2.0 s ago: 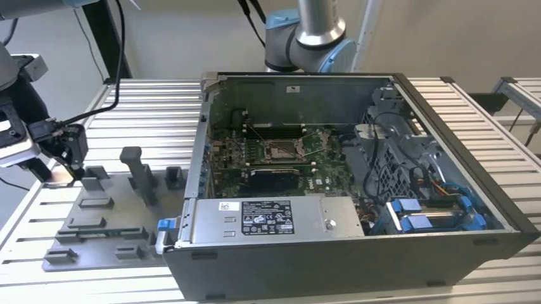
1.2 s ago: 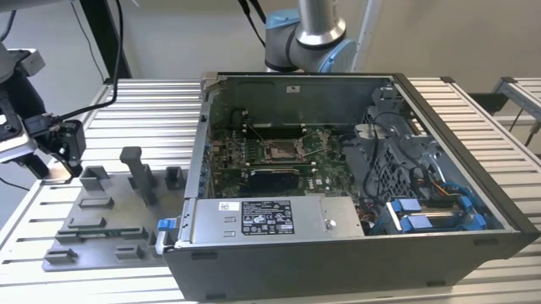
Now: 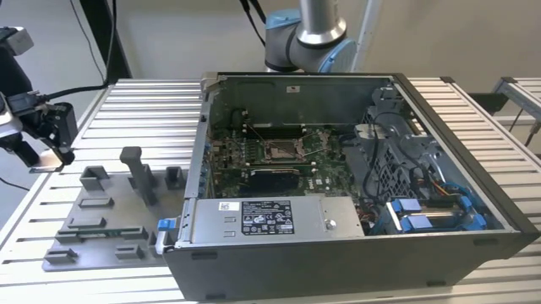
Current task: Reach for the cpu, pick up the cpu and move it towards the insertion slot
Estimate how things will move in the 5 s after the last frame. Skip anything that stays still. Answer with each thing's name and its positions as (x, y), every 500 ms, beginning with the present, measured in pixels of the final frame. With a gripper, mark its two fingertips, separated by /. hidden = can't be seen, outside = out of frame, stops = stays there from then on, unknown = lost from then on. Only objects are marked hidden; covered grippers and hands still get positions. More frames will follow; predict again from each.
square silver CPU: (47, 161) (43, 155) (39, 149) (34, 143) (29, 137) (25, 131) (23, 129) (22, 127) (23, 127) (28, 127) (35, 127)
gripper: (51, 159)/(51, 159) (47, 153)/(47, 153) (43, 147)/(43, 147) (39, 142)/(39, 142) (36, 136)/(36, 136) (31, 130)/(31, 130) (30, 127)/(30, 127) (29, 127)/(29, 127) (30, 127)/(30, 127) (35, 127)/(35, 127) (43, 127)/(42, 127)

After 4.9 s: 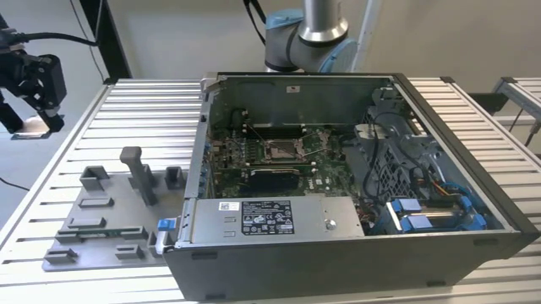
square silver CPU: (33, 127) (42, 127) (51, 127) (60, 126) (69, 126) (79, 125) (88, 125) (97, 125) (105, 124) (114, 124) (123, 124)
gripper: (41, 127)/(41, 127) (50, 127)/(50, 127) (59, 127)/(59, 127) (68, 127)/(68, 127) (77, 127)/(77, 127) (86, 127)/(86, 127) (96, 127)/(96, 127) (105, 127)/(105, 127) (113, 127)/(113, 127) (122, 127)/(122, 127) (131, 128)/(131, 128)

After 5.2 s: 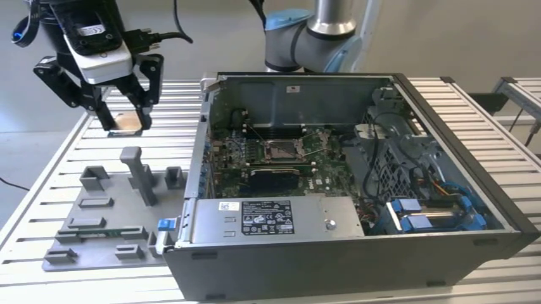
square silver CPU: (127, 123) (135, 123) (143, 123) (151, 123) (161, 123) (171, 122) (179, 122) (190, 122) (202, 122) (213, 121) (225, 121)
gripper: (134, 128)/(134, 128) (143, 128)/(143, 128) (151, 128)/(151, 128) (159, 128)/(159, 128) (168, 128)/(168, 128) (178, 128)/(178, 128) (187, 128)/(187, 128) (198, 128)/(198, 128) (209, 128)/(209, 128) (219, 128)/(219, 128) (230, 128)/(230, 128)

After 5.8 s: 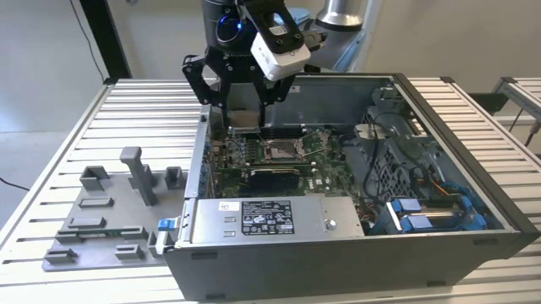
square silver CPU: (243, 121) (256, 121) (270, 120) (278, 120) (285, 120) (294, 119) (303, 119) (309, 119) stops
gripper: (249, 128)/(249, 128) (260, 128)/(260, 128) (271, 128)/(271, 128) (281, 128)/(281, 128) (287, 128)/(287, 128) (296, 128)/(296, 128) (304, 128)/(304, 128) (310, 128)/(310, 128) stops

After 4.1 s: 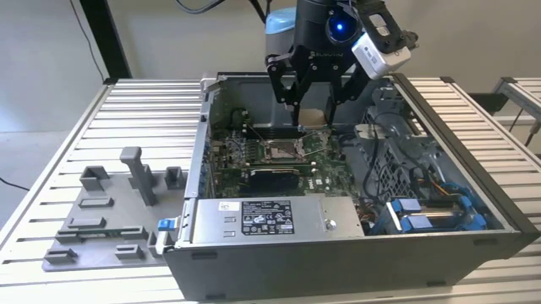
square silver CPU: (312, 119) (312, 118) (311, 117) (310, 115) (308, 112) (306, 109) (303, 106) (301, 103) (298, 99) (296, 96) (295, 92)
gripper: (312, 128)/(312, 128) (312, 128)/(312, 128) (312, 127)/(312, 127) (311, 124)/(311, 124) (308, 120)/(308, 120) (306, 117)/(306, 117) (303, 114)/(303, 114) (301, 110)/(301, 110) (298, 106)/(298, 106) (297, 102)/(297, 102) (295, 98)/(295, 98)

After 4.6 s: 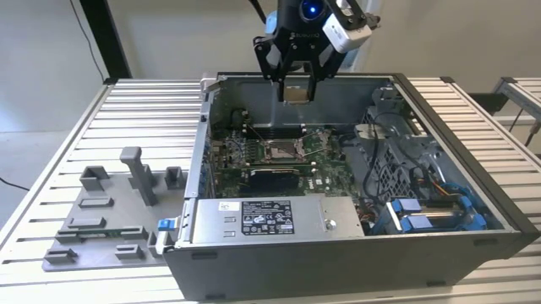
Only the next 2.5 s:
square silver CPU: (296, 95) (294, 91) (293, 88) (292, 86) stops
gripper: (296, 101)/(296, 101) (295, 97)/(295, 97) (293, 93)/(293, 93) (292, 90)/(292, 90) stops

